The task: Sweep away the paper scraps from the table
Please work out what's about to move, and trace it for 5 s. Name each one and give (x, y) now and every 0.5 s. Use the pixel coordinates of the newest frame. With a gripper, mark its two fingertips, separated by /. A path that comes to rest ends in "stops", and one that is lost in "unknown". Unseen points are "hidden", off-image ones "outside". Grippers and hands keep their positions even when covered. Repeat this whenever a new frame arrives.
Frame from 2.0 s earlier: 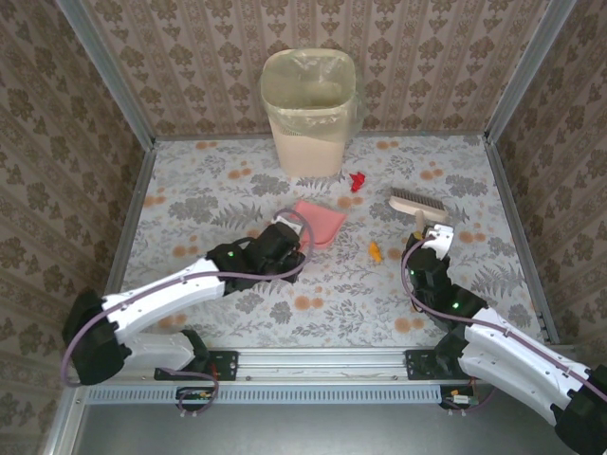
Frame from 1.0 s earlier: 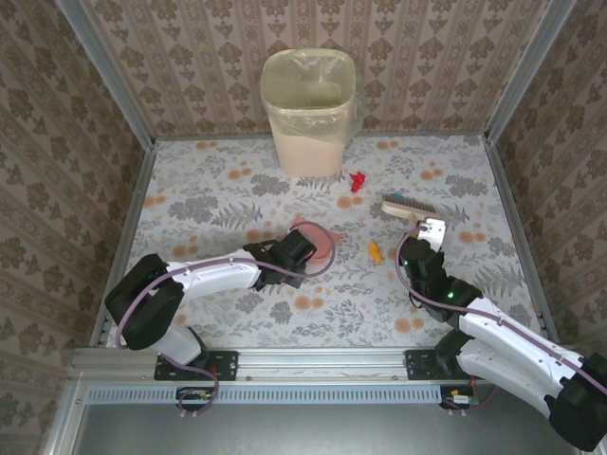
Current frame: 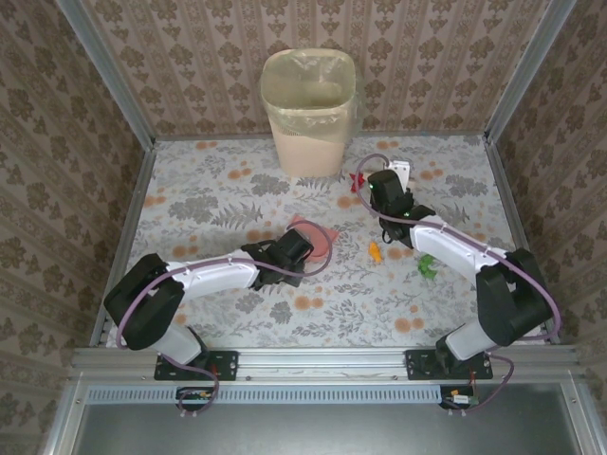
pink dustpan: (312, 239) (312, 239) (312, 239) (312, 239) (312, 239) (312, 238) (312, 237) (312, 237) (311, 237) (310, 228) (313, 197)
beige hand brush: (384, 178) (374, 179) (357, 193) (341, 208) (324, 222) (337, 218) (349, 215) (341, 222) (340, 219) (391, 202) (428, 201)
red paper scrap: (357, 181) (356, 187) (340, 201) (325, 215) (310, 228) (312, 230) (314, 231) (313, 231) (311, 233) (308, 226) (307, 202)
robot's left gripper: (289, 265)/(295, 268) (288, 265)/(295, 268) (288, 265)/(295, 268) (288, 265)/(295, 268) (288, 265)/(295, 268) (288, 265)/(295, 268) (290, 266)/(297, 269) (292, 264)/(299, 267) (291, 265)/(297, 268) (290, 259)/(297, 262) (288, 241)/(296, 244)
robot's right gripper: (387, 189)/(394, 190) (374, 189)/(381, 190) (362, 196)/(369, 196) (348, 213)/(354, 214) (345, 226)/(351, 228) (355, 226)/(362, 227) (376, 222)/(383, 224) (357, 224)/(365, 222) (351, 228)/(358, 226) (397, 230)/(404, 229) (431, 230)/(439, 232)

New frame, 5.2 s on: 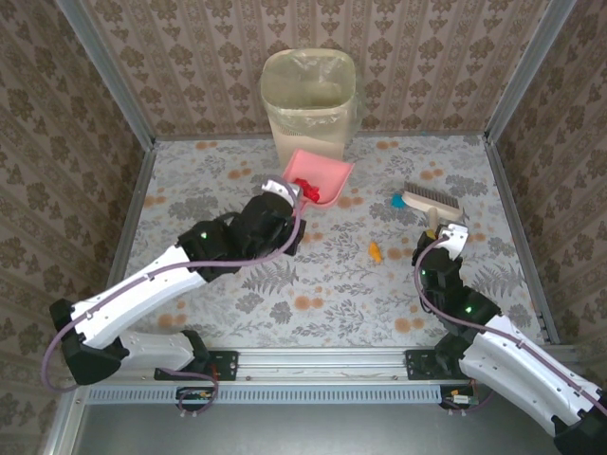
pink dustpan: (316, 180) (321, 107) (330, 76) (333, 59) (331, 52) (326, 51) (324, 48) (339, 56) (365, 126) (344, 208) (327, 227)
red paper scrap: (306, 190) (309, 118) (318, 82) hidden hidden hidden hidden hidden hidden hidden hidden
robot's left gripper: (290, 220)/(299, 223) (303, 148)/(311, 148) (324, 115)/(330, 111) (324, 88)/(327, 81) (330, 94)/(331, 87) (326, 84)/(325, 77) (324, 81)/(323, 74) (337, 91)/(338, 85) (349, 171)/(353, 169) (309, 253)/(316, 255) (295, 263)/(302, 265)

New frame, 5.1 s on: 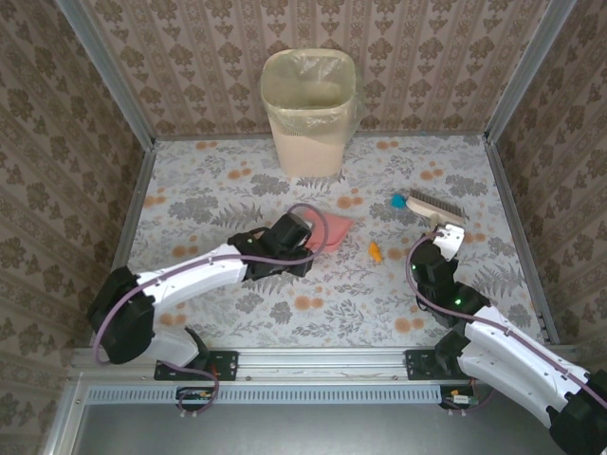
pink dustpan: (323, 231) (323, 234) (323, 234) (323, 233) (323, 233) (323, 233) (323, 233) (321, 232) (321, 224) (331, 208) (334, 172)
beige hand brush: (435, 209) (437, 203) (417, 199) (391, 200) (364, 211) (346, 217) (344, 217) (352, 214) (401, 204) (426, 204) (426, 205)
blue paper scrap: (397, 201) (397, 201) (390, 201) (372, 206) (343, 217) (325, 223) (325, 225) (323, 225) (325, 220) (335, 212) (333, 187)
robot's left gripper: (300, 257)/(307, 259) (301, 255)/(307, 257) (301, 257)/(307, 259) (301, 256)/(308, 259) (301, 256)/(307, 259) (301, 256)/(308, 258) (300, 254)/(307, 257) (298, 253)/(305, 256) (297, 253)/(303, 256) (307, 251)/(314, 255) (312, 211)/(320, 214)
robot's right gripper: (431, 235)/(439, 238) (438, 224)/(445, 228) (419, 209)/(426, 213) (388, 214)/(394, 217) (359, 222)/(366, 224) (361, 214)/(368, 215) (348, 212)/(356, 212) (365, 221)/(372, 220) (408, 231)/(415, 232) (427, 227)/(434, 230) (425, 228)/(432, 231)

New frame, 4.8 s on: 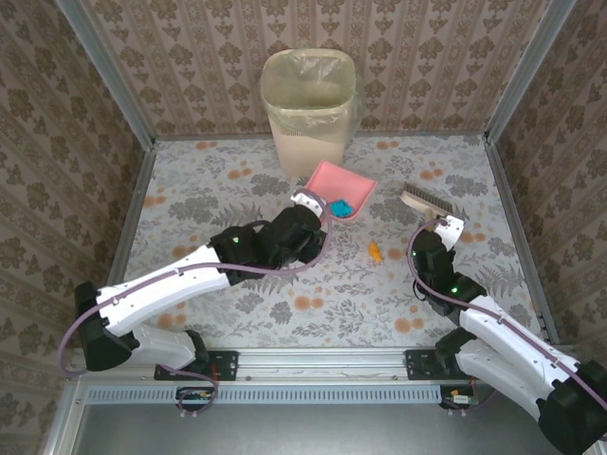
pink dustpan: (339, 192) (328, 142) (317, 92) (314, 58) (322, 54) (348, 68) (368, 121) (330, 191) (314, 242) (332, 269) (343, 273)
beige hand brush: (427, 204) (424, 206) (422, 209) (420, 211) (419, 211) (419, 211) (423, 211) (430, 211) (432, 211) (419, 212) (387, 230)
blue paper scrap: (340, 208) (323, 155) (305, 103) (296, 69) hidden hidden hidden (298, 100) stops
robot's left gripper: (310, 230)/(318, 234) (306, 162)/(315, 163) (304, 110)/(311, 107) (305, 91)/(309, 85) (313, 87)/(316, 79) (325, 91)/(328, 84) (359, 161)/(364, 159) (302, 231)/(308, 231) (286, 270)/(293, 272) (305, 293)/(310, 298) (310, 295)/(316, 300)
robot's right gripper: (427, 228)/(434, 231) (423, 230)/(430, 232) (421, 230)/(428, 233) (419, 232)/(426, 234) (419, 232)/(426, 235) (419, 232)/(426, 235) (423, 233)/(430, 235) (429, 233)/(436, 237) (437, 226)/(444, 230) (423, 221)/(430, 226) (404, 231)/(410, 236)

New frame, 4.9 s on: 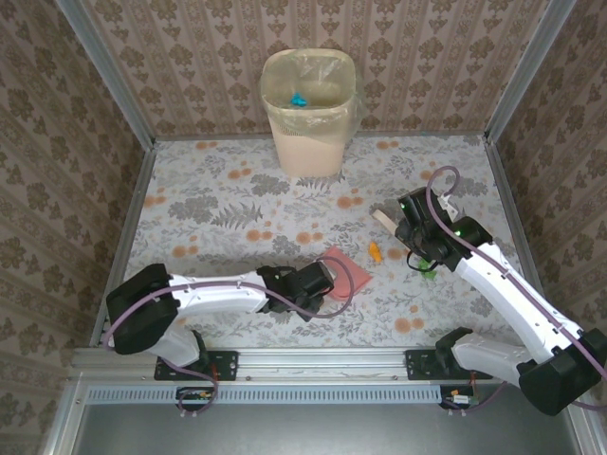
pink dustpan: (342, 274) (345, 270) (344, 269) (343, 267) (340, 254) (332, 225) (316, 171) (308, 96) (323, 55) (324, 37) (329, 34)
beige hand brush: (393, 227) (366, 242) (366, 238) (367, 234) (378, 227) (405, 213) (420, 205) (417, 208) (413, 211) stops
orange paper scrap: (375, 251) (364, 263) (356, 270) (348, 277) (342, 269) (339, 239) (319, 185) (297, 111) (305, 79) hidden hidden
robot's left gripper: (309, 296)/(314, 301) (311, 292)/(317, 298) (311, 291)/(317, 296) (311, 290)/(316, 295) (310, 288)/(315, 293) (305, 276)/(311, 280) (288, 209)/(296, 211) (285, 127)/(293, 126) (318, 97)/(322, 91) (321, 69)/(322, 61) (327, 66)/(327, 58)
robot's right gripper: (407, 230)/(413, 235) (389, 242)/(394, 248) (395, 245)/(399, 251) (385, 245)/(390, 251) (407, 230)/(411, 234) (424, 232)/(431, 234) (429, 234)/(436, 237) (423, 236)/(430, 238) (419, 236)/(427, 238) stops

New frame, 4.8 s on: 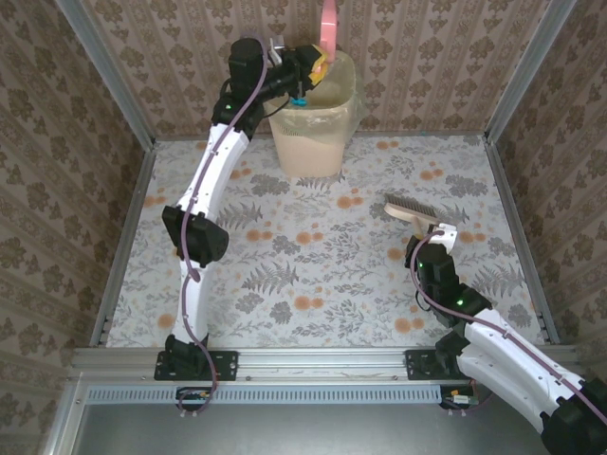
pink dustpan: (328, 32) (330, 38) (371, 48) (431, 115) (380, 207) (358, 253) (350, 284) (354, 285) (355, 284) (357, 282) (356, 278)
beige hand brush: (413, 212) (413, 212) (416, 213) (436, 212) (452, 216) (473, 228) (491, 241) (459, 261) (432, 251) (404, 242) (398, 234)
green paper scrap: hidden hidden hidden hidden (427, 266) (427, 266) (427, 266) (427, 266) (400, 270) (373, 274) (362, 271)
robot's left gripper: (326, 64)/(326, 56) (329, 70)/(329, 62) (356, 81)/(357, 74) (401, 147)/(407, 146) (342, 245)/(349, 249) (302, 280)/(308, 284) (314, 302)/(319, 308) (317, 303)/(322, 309) (321, 302)/(325, 309) stops
robot's right gripper: (417, 237)/(424, 239) (417, 237)/(424, 239) (418, 237)/(425, 239) (436, 237)/(443, 240) (447, 241)/(454, 245) (465, 245)/(471, 250) (479, 245)/(485, 252) (456, 267)/(461, 274) (401, 266)/(406, 272) (406, 260)/(410, 266) (421, 242)/(427, 247)

